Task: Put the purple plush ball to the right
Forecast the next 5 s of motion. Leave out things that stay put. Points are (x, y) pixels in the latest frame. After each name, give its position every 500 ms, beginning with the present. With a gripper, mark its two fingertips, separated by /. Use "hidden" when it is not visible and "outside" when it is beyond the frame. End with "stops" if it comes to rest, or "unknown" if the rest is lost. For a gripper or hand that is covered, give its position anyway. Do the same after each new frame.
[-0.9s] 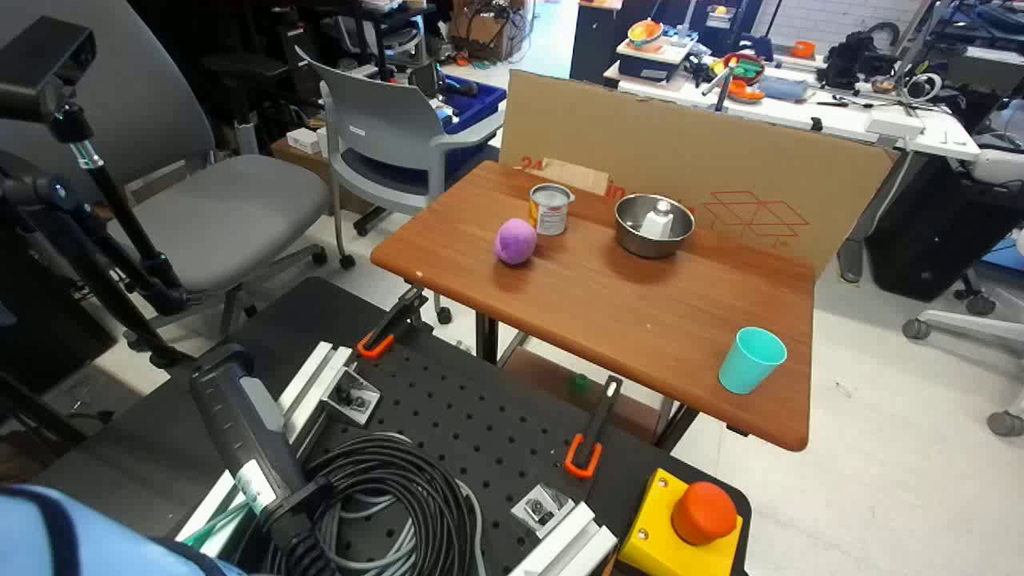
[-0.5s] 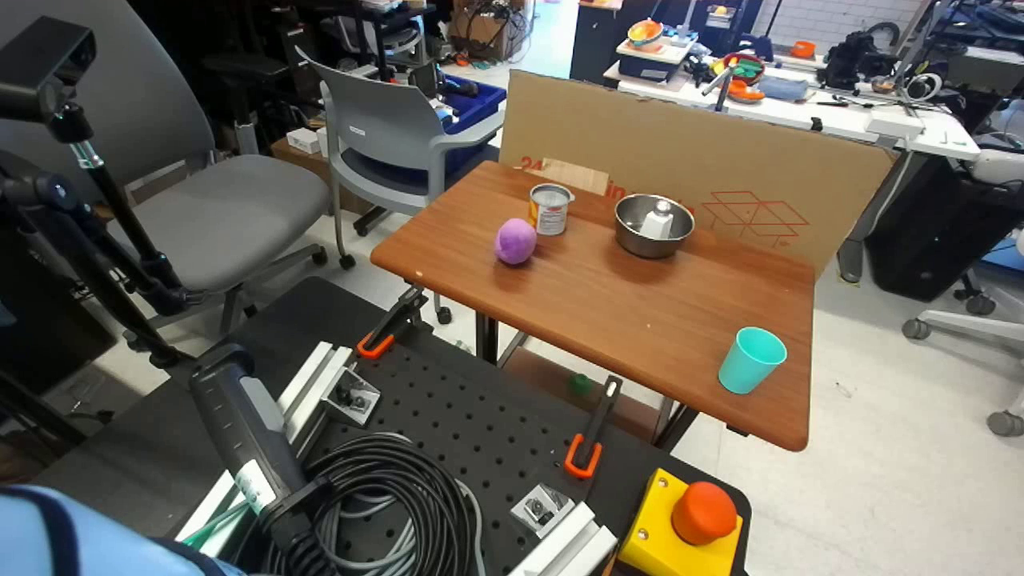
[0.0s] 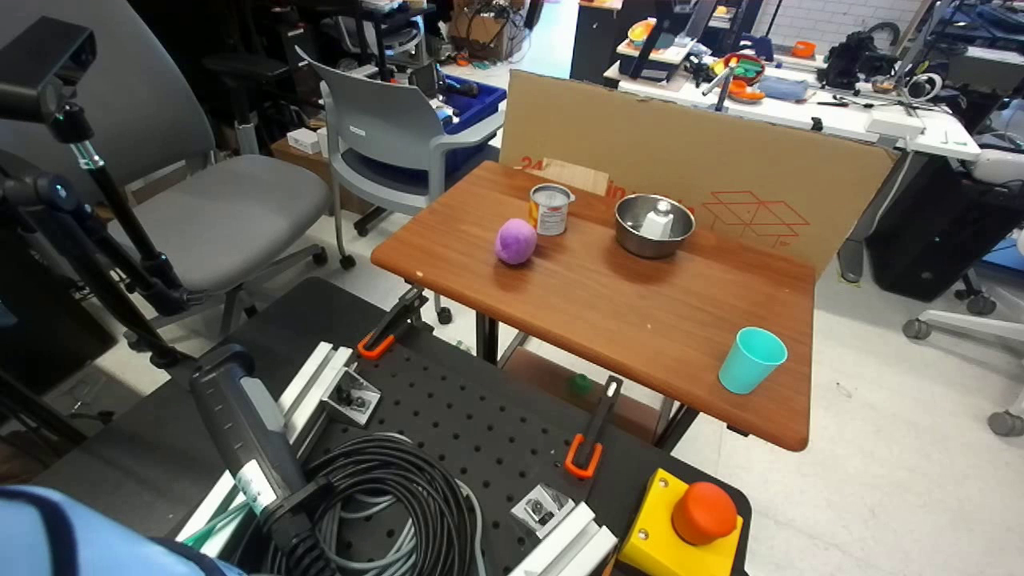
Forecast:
purple plush ball: (515, 242) (515, 242) (514, 242) (513, 242) (511, 239) (540, 207) (630, 185) (648, 249) (654, 302) (639, 312) (606, 296)
gripper: (632, 74)/(538, 30) (573, 186)/(501, 155) (544, 238)/(481, 212) (541, 252)/(484, 233) (526, 258)/(492, 248) (537, 224)/(522, 220) (654, 207)/(636, 202) (685, 282)/(666, 276) (664, 326)/(647, 319) (644, 335)/(627, 328) (636, 319)/(589, 299)

